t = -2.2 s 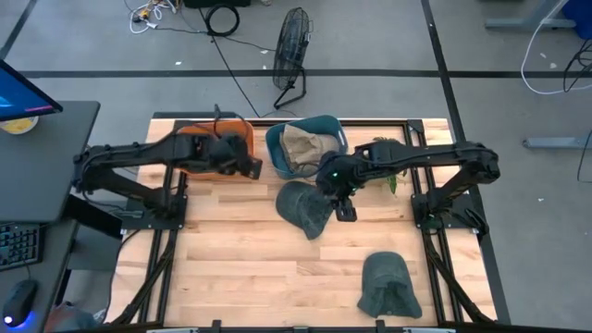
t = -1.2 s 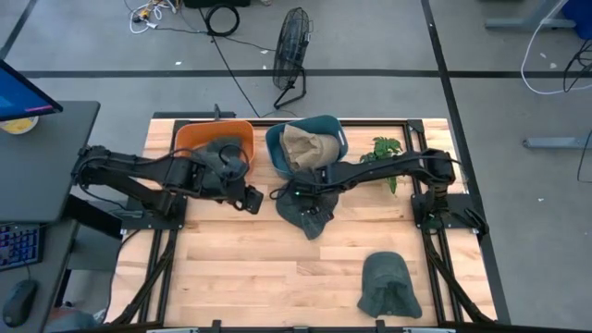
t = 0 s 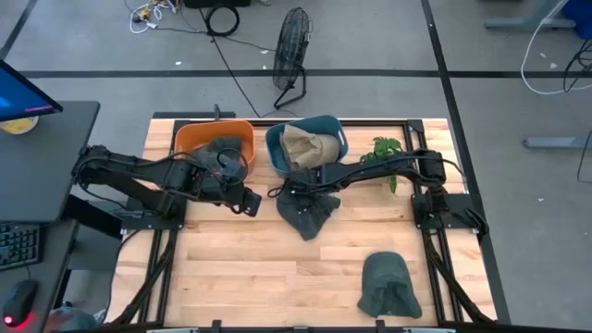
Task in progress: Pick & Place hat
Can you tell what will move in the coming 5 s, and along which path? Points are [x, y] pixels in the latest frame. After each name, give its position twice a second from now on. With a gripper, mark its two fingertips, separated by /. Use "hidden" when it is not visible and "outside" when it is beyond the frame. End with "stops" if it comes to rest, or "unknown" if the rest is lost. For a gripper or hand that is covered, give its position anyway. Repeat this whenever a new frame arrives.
dark green cap: [306, 208] [306, 209] [298, 207] [291, 203] [287, 196] [260, 178] [233, 160] [213, 147] [218, 150] [222, 152] [223, 153]
robot's left gripper: [253, 195]/[258, 198] [253, 195]/[258, 197] [267, 192]/[271, 194] [269, 194]/[273, 196] [273, 196]/[274, 196] [256, 180]/[256, 180] [204, 151]/[204, 151] [204, 148]/[205, 148] [217, 154]/[218, 154] [207, 161]/[214, 161] [190, 158]/[202, 157]
robot's right gripper: [304, 201]/[304, 200] [306, 200]/[306, 199] [303, 198]/[303, 198] [298, 195]/[297, 195] [295, 195]/[294, 193] [307, 192]/[304, 179] [308, 190]/[305, 178] [302, 188]/[299, 175] stops

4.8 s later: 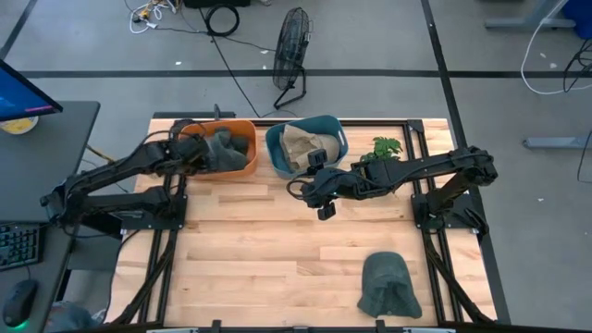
dark green cap: [223, 152] [222, 154] [222, 155] [221, 154] [221, 149] [220, 143] stops
orange plastic basket: [218, 149] [218, 149] [218, 149] [217, 146] [218, 143] [218, 139] stops
robot's left gripper: [198, 167]/[209, 166] [200, 150]/[209, 149] [224, 173]/[224, 173] [214, 169]/[214, 169] [209, 156]/[209, 156] [206, 143]/[206, 143] [211, 153]/[211, 153] [223, 137]/[223, 137] [242, 134]/[246, 137] [244, 138]/[250, 143] [244, 138]/[250, 143]
robot's right gripper: [301, 189]/[299, 176] [301, 189]/[299, 176] [301, 189]/[299, 176] [301, 189]/[299, 176] [301, 189]/[299, 176] [301, 185]/[299, 172] [301, 181]/[299, 168] [333, 203]/[332, 190] [375, 249]/[375, 237] [395, 284]/[393, 271] [398, 287]/[396, 275]

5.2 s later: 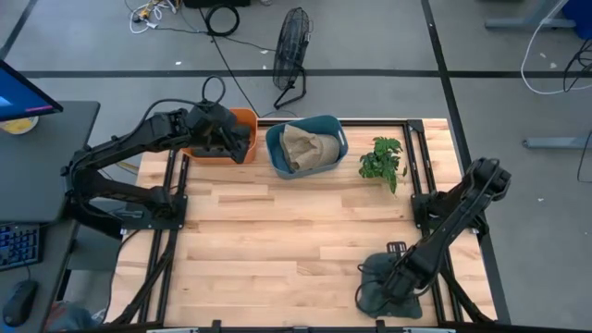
dark green cap: [388, 287] [374, 273] [326, 224] [307, 204] [307, 206] [301, 199] [287, 180] [259, 146] [217, 130] [219, 135] [218, 136]
robot's left gripper: [244, 138]/[250, 143] [251, 159]/[256, 162] [268, 188]/[272, 191] [287, 191]/[290, 194] [288, 188]/[291, 192] [289, 190]/[293, 193] [290, 190]/[291, 190] [249, 149]/[250, 149] [214, 125]/[214, 125] [228, 126]/[229, 126] [234, 131]/[235, 131]
robot's right gripper: [397, 284]/[396, 276] [384, 268]/[384, 267] [336, 213]/[335, 213] [317, 194]/[317, 194] [317, 197]/[316, 197] [310, 192]/[310, 192] [310, 188]/[308, 184] [321, 181]/[321, 174] [319, 184]/[320, 178] stops

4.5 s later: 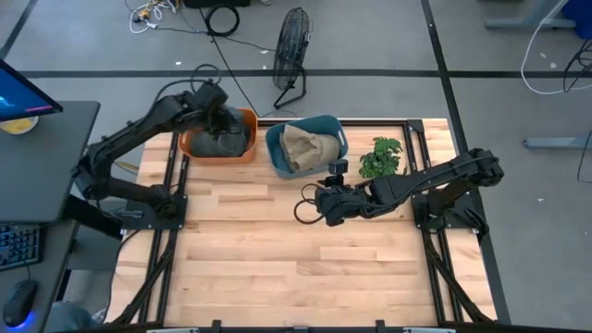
robot's left gripper: [228, 126]/[229, 126] [234, 131]/[235, 131] [220, 136]/[226, 137] [208, 133]/[214, 133] [260, 134]/[260, 134] [256, 137]/[256, 137] [213, 133]/[213, 133] [211, 134]/[211, 134] [219, 134]/[219, 134] [227, 145]/[227, 145] [228, 135]/[228, 135]

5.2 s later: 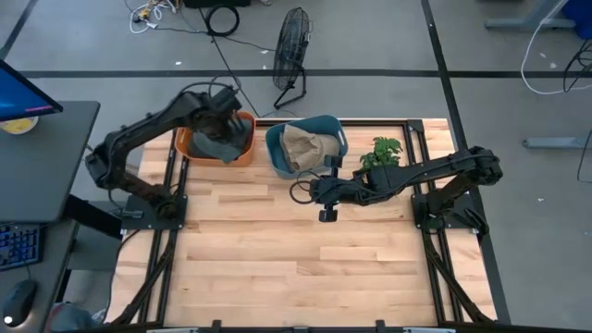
robot's left gripper: [227, 139]/[228, 139] [226, 160]/[226, 160] [228, 158]/[228, 158] [226, 146]/[226, 146] [232, 156]/[232, 156] [240, 142]/[240, 142] [255, 159]/[255, 159] [237, 164]/[237, 164] [228, 170]/[228, 170] [218, 170]/[218, 170] [218, 172]/[218, 172]
robot's right gripper: [311, 185]/[311, 185] [311, 185]/[311, 185] [311, 186]/[311, 186] [311, 188]/[311, 187] [311, 187]/[311, 187] [309, 178]/[309, 177] [325, 178]/[325, 178] [362, 164]/[362, 164] [378, 171]/[378, 171] [396, 171]/[396, 171] [398, 175]/[398, 175]

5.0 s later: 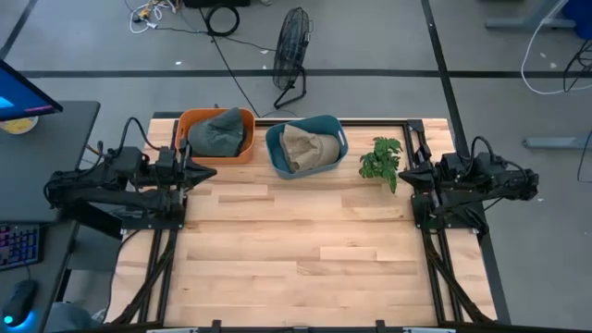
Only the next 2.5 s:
robot's left gripper: [218, 172]/[218, 172] [215, 181]/[215, 181] [220, 186]/[220, 186] [224, 189]/[224, 189] stops
robot's right gripper: [398, 175]/[398, 175] [402, 174]/[402, 174] [397, 178]/[397, 178] [382, 189]/[382, 189] [374, 195]/[374, 195] [371, 196]/[371, 196]

